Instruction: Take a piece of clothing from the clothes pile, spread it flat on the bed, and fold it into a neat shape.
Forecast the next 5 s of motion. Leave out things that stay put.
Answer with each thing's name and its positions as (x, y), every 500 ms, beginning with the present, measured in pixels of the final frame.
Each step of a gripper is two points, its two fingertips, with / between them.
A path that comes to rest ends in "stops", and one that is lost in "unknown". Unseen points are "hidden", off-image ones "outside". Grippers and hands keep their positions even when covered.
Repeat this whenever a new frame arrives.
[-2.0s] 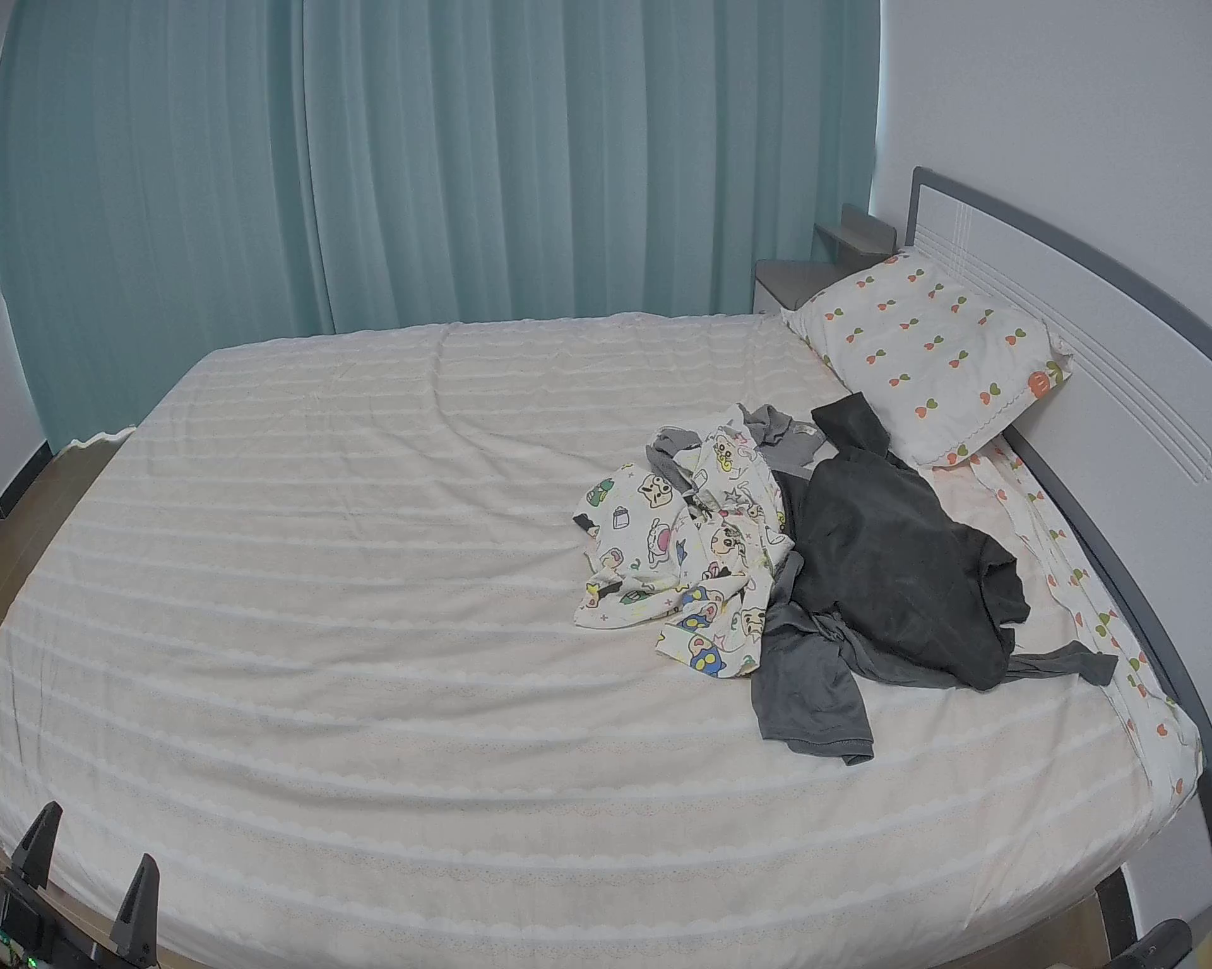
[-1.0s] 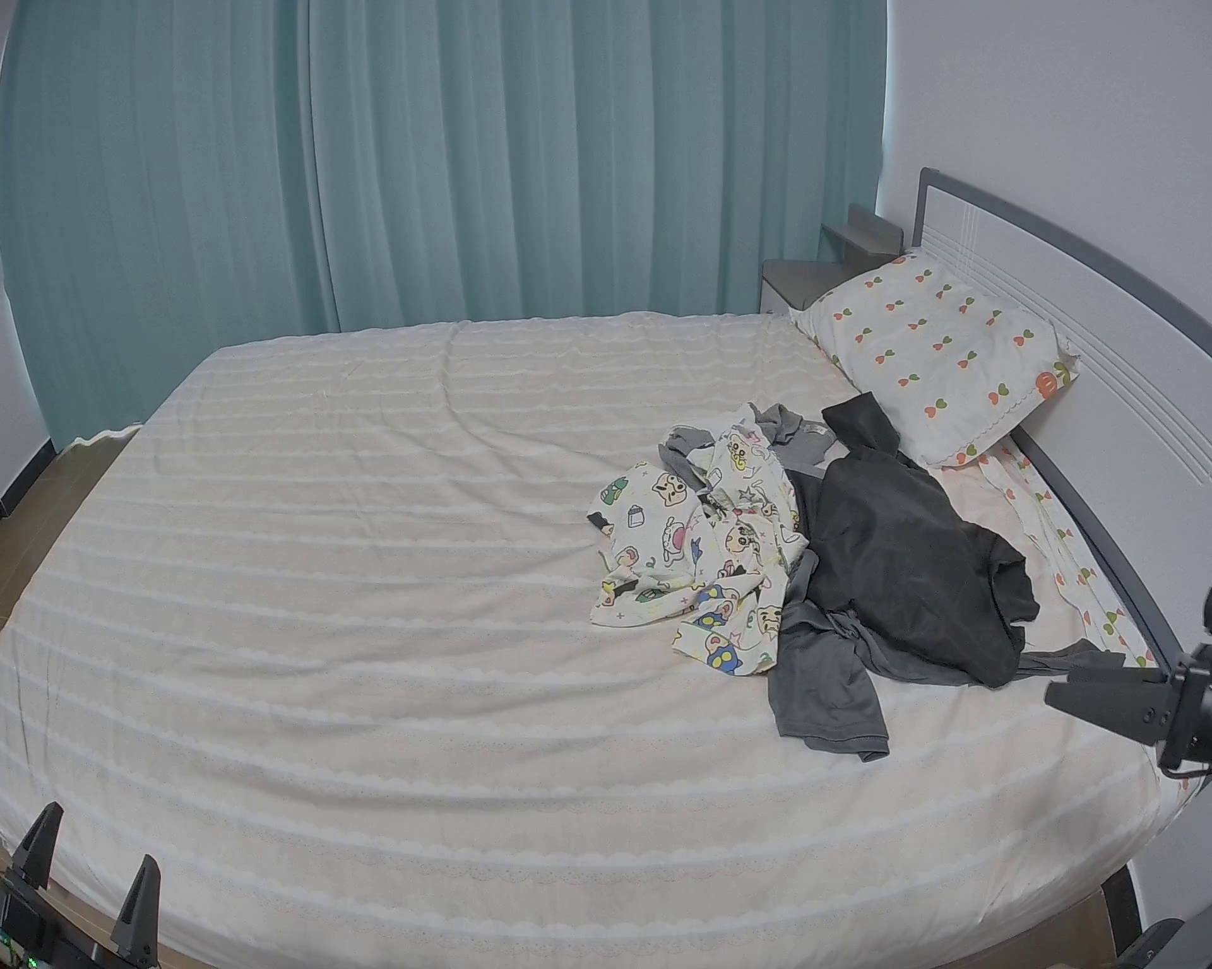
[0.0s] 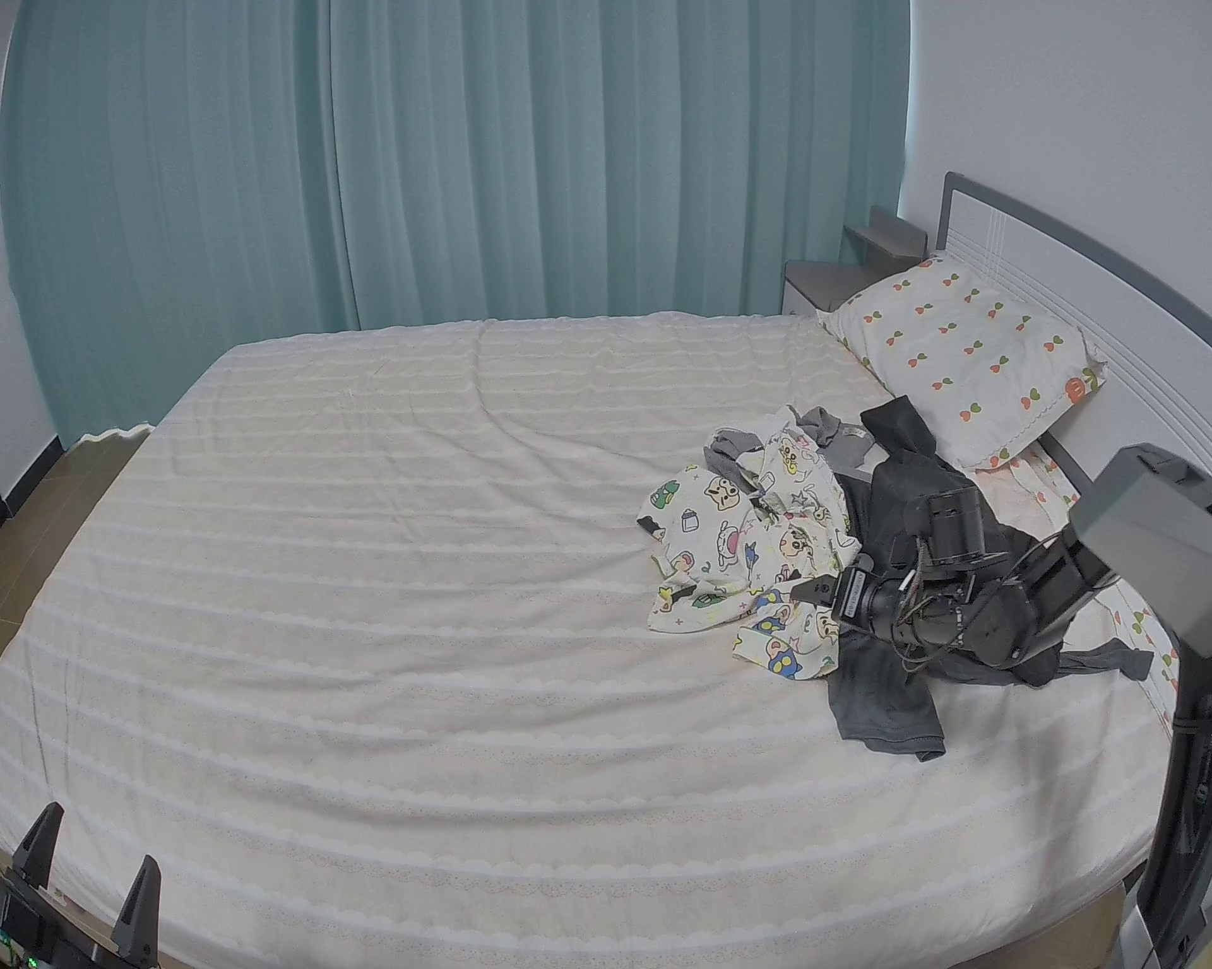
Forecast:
robot's right gripper: (793, 597)/(857, 624) (773, 614)/(837, 639) (777, 635)/(791, 639) (787, 646)/(789, 648) (812, 684)/(837, 693) (761, 681)/(831, 702) (746, 676)/(817, 703) (742, 665)/(814, 690) (781, 695)/(787, 696) (790, 711)/(795, 712) (815, 715)/(820, 717)

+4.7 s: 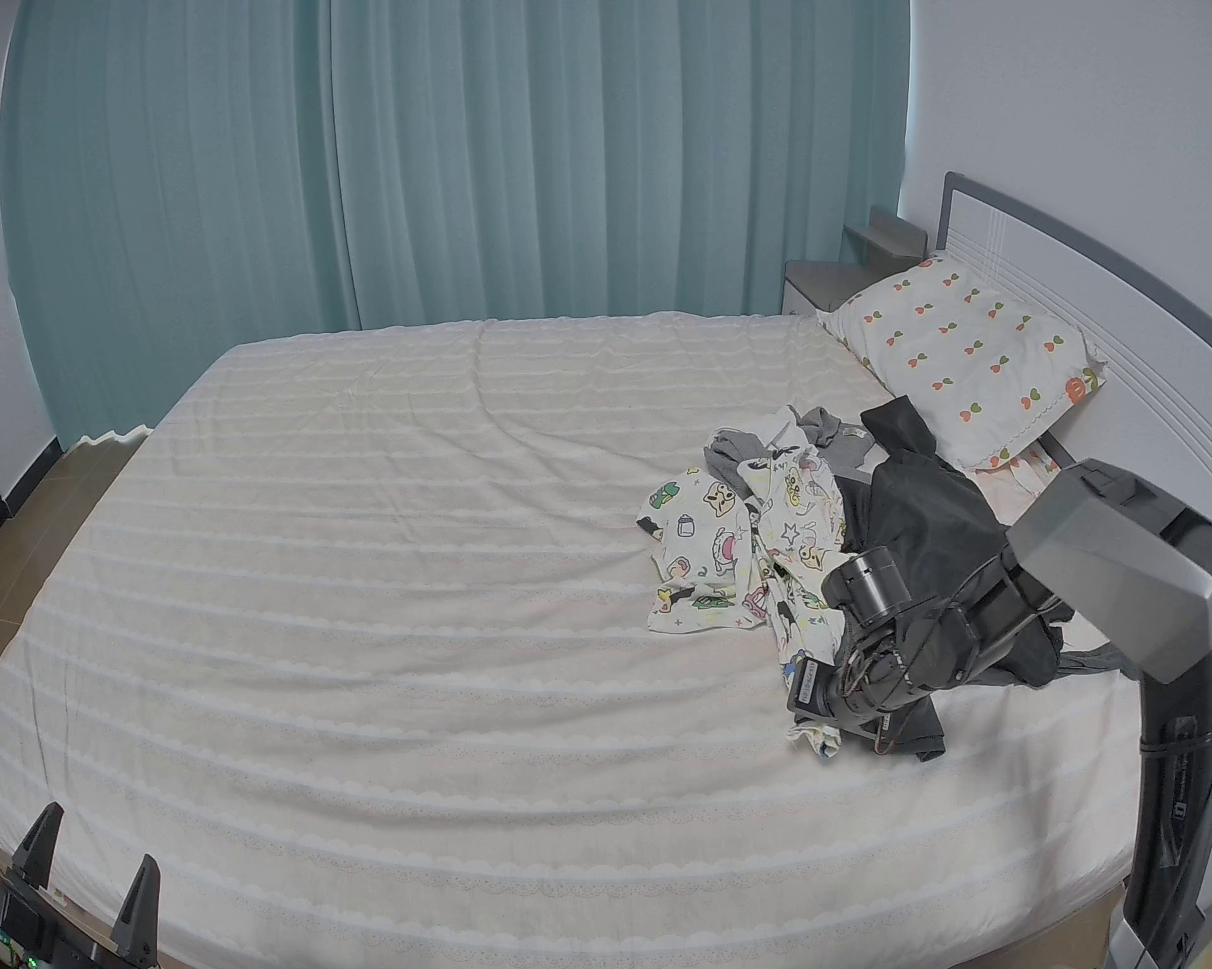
cartoon-print pajama shirt: (761, 573) (759, 572) (757, 577) (746, 598) (732, 617) (714, 641) (709, 659) (716, 668) (722, 678) (704, 638) (668, 565)
robot's left gripper: (62, 808)/(150, 858) (61, 807)/(149, 857) (27, 760)/(99, 818) (163, 663)/(232, 744) (430, 664)/(520, 712) (574, 731)/(669, 760) (569, 776)/(662, 803) (605, 809)/(609, 810) (571, 808)/(575, 809) (475, 716)/(479, 716) (377, 472)/(381, 471)
robot's right gripper: (802, 721)/(807, 723) (824, 665)/(828, 668) (839, 560)/(842, 562) (770, 496)/(773, 499) (724, 469)/(727, 473) (664, 446)/(666, 452) (680, 446)/(682, 452) (711, 453)/(713, 460) (776, 447)/(777, 453) (821, 448)/(823, 453) (837, 336)/(839, 341)

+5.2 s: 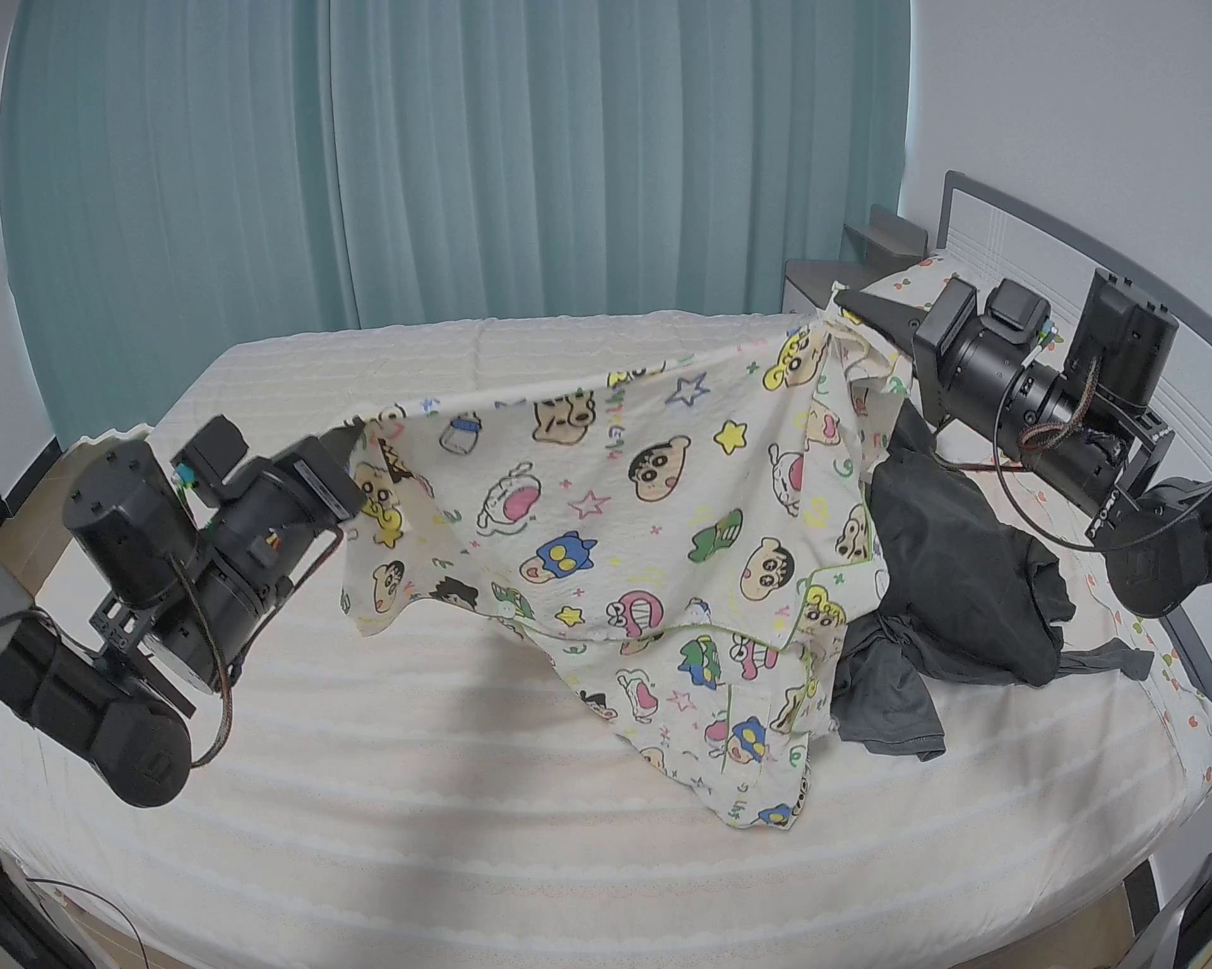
cartoon-print pajama shirt: (653, 536) (623, 537) (630, 607) (635, 623) (635, 608) (628, 595) (628, 593) (616, 595) (604, 597) (603, 617) (612, 637)
robot's left gripper: (344, 399)/(347, 397) (330, 396)/(333, 393) (363, 507)/(367, 505) (363, 535)/(367, 533) (355, 527)/(359, 525) (322, 508)/(326, 505) (299, 483)/(302, 481) (269, 461)/(272, 458) (259, 454)/(263, 451) (269, 489)/(272, 486) (286, 523)/(289, 521)
robot's right gripper: (844, 281)/(845, 286) (836, 297)/(837, 302) (826, 415)/(828, 419) (824, 444)/(827, 448) (821, 443)/(824, 447) (821, 439)/(824, 443) (807, 428)/(809, 432) (781, 404)/(783, 408) (754, 398)/(757, 402) (760, 441)/(763, 445) (775, 465)/(778, 469)

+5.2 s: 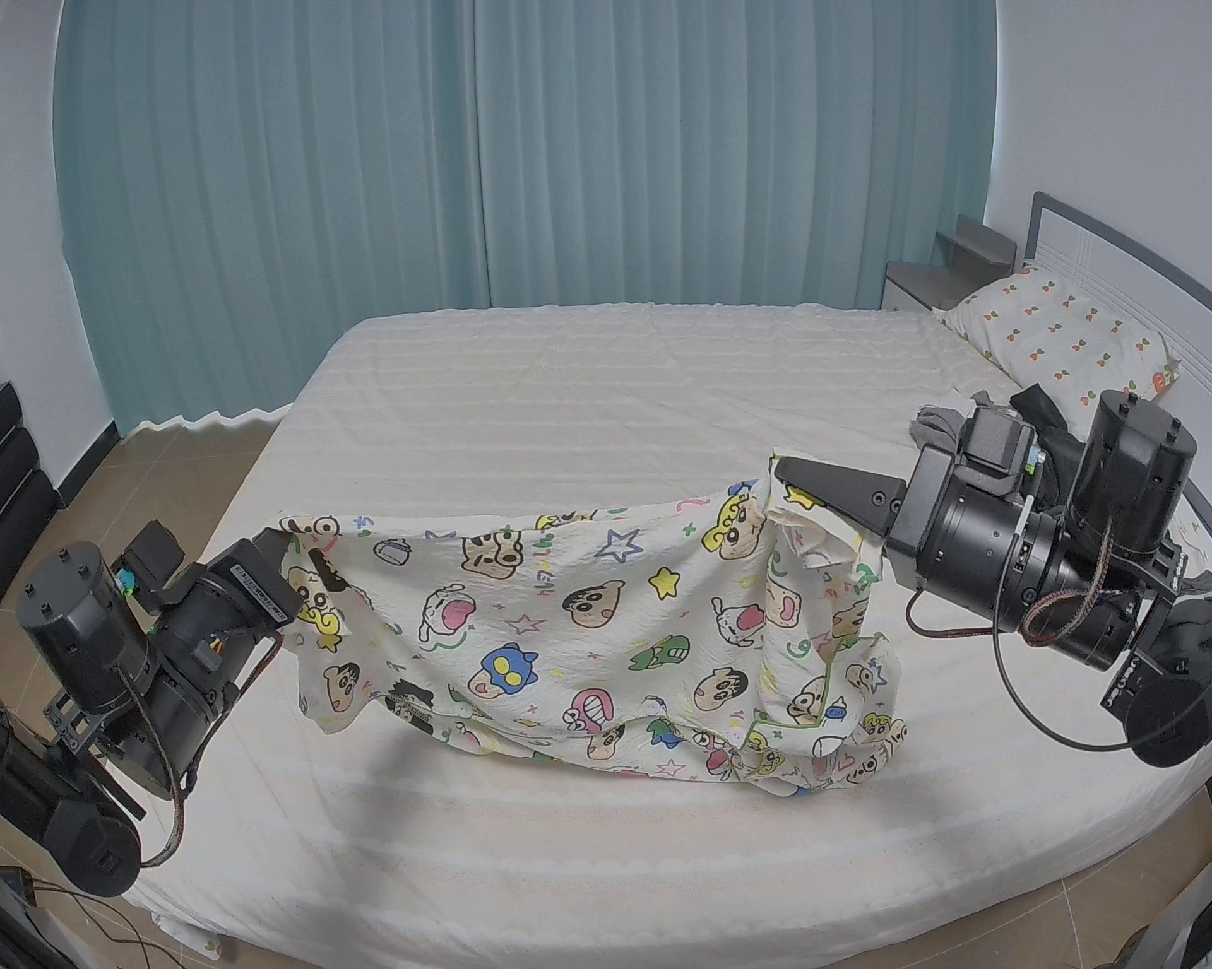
cartoon-print pajama shirt: (614, 638) (612, 623) (613, 645) (614, 667) (615, 689) (625, 649) (621, 647) (619, 662) (625, 689) (631, 716) (631, 724)
robot's left gripper: (283, 523)/(287, 521) (288, 540)/(292, 537) (224, 534)/(227, 531) (194, 514)/(197, 511) (234, 509)/(237, 506) (293, 476)/(297, 473) (356, 441)/(360, 439) (393, 439)/(397, 437) (406, 465)/(409, 463) (373, 480)/(441, 449) (355, 504)/(420, 473)
robot's right gripper: (786, 467)/(789, 471) (803, 486)/(805, 489) (878, 491)/(877, 495) (945, 433)/(942, 437) (902, 430)/(902, 434) (872, 421)/(873, 425) (832, 380)/(835, 384) (804, 389)/(807, 393) (779, 418)/(782, 421) (739, 415)/(787, 458) (754, 461)/(804, 506)

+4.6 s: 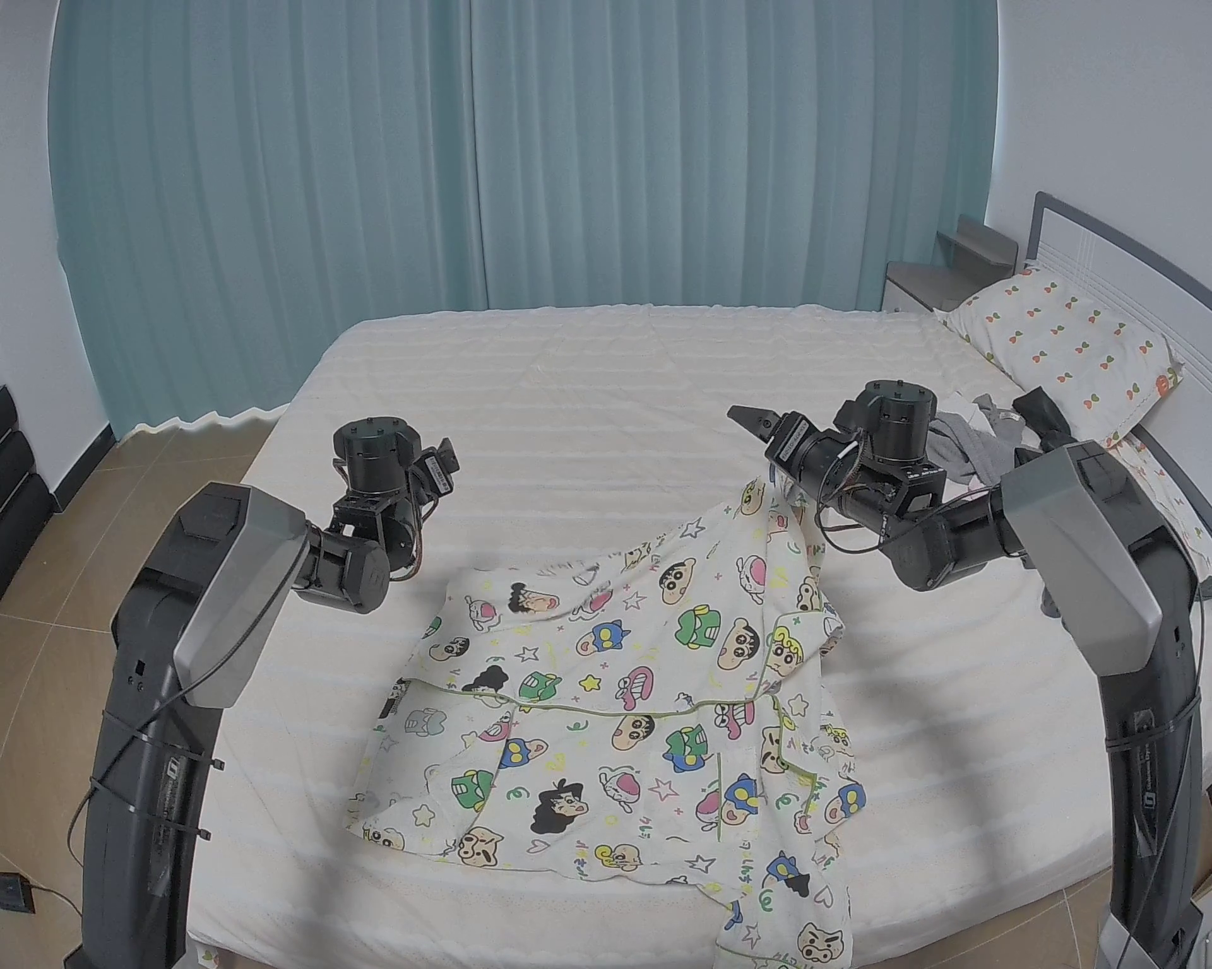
robot's left gripper: (368, 481)/(436, 450) (352, 509)/(417, 477) (362, 569)/(430, 535) (401, 647)/(473, 610) (397, 759)/(474, 716) (414, 816)/(498, 777) (428, 814)/(510, 777) (463, 794)/(477, 788) (422, 747)/(425, 745) (375, 675)/(378, 674) (364, 674)/(367, 672)
robot's right gripper: (740, 414)/(788, 458) (760, 466)/(809, 512) (777, 483)/(821, 540) (796, 539)/(844, 594) (819, 579)/(861, 625) (815, 609)/(859, 650) (841, 598)/(880, 639) stops

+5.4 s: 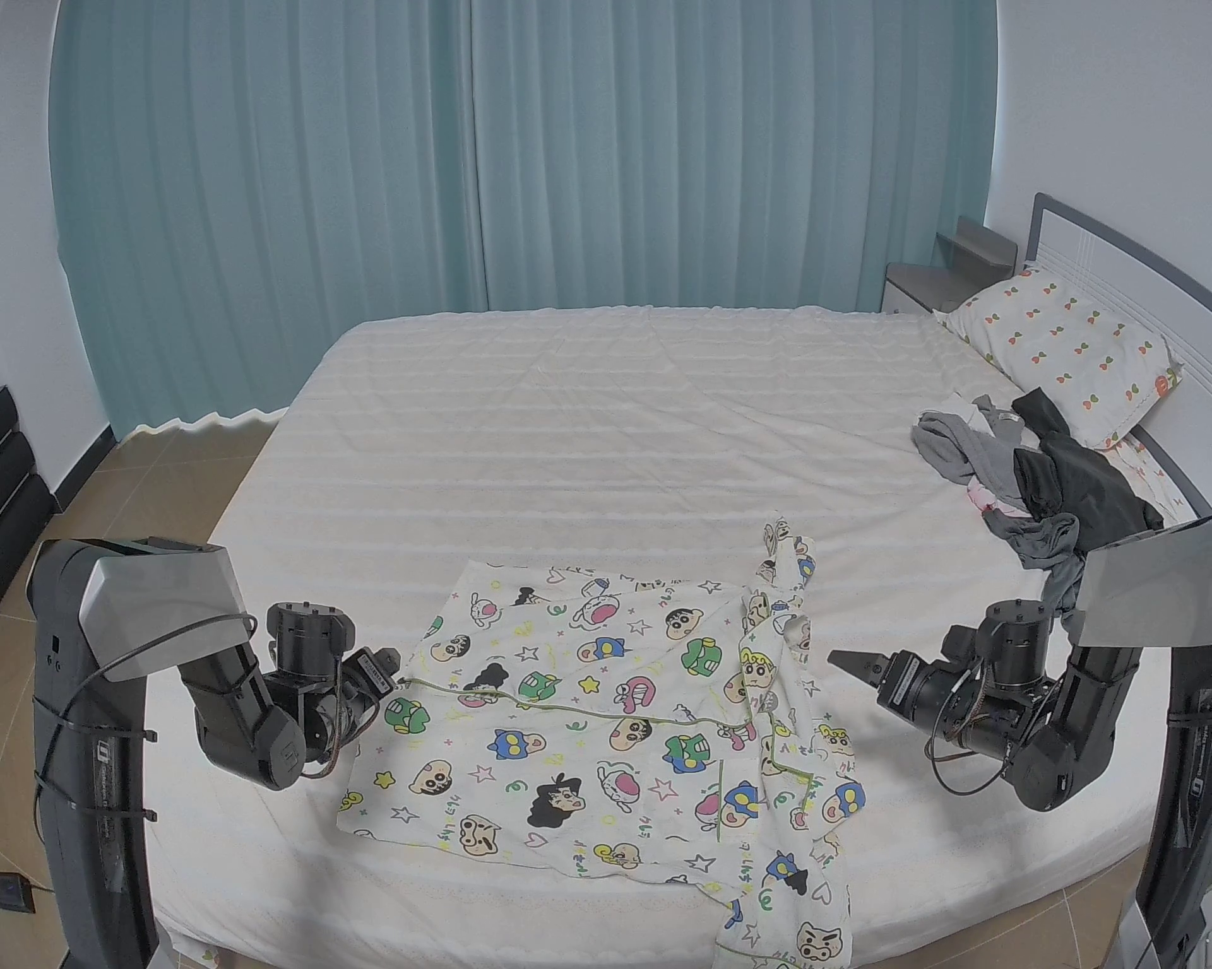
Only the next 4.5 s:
cartoon-print pajama shirt: (619, 731) (619, 731) (619, 731) (625, 731) (640, 730) (658, 729) stops
robot's left gripper: (331, 704)/(389, 659) (328, 724)/(375, 666) (326, 728)/(372, 670) (323, 736)/(369, 677) (327, 739)/(373, 681) (325, 746)/(372, 688) (324, 751)/(371, 694) (322, 750)/(369, 693) (334, 749)/(381, 692) (345, 756)/(389, 696)
robot's right gripper: (831, 665)/(880, 697) (813, 699)/(865, 730) (808, 706)/(850, 725) (832, 706)/(835, 707) (913, 697)/(915, 698) (958, 685)/(960, 687) (971, 702)/(973, 703) (958, 685)/(1012, 711) (910, 566)/(964, 596) (819, 542)/(873, 580)

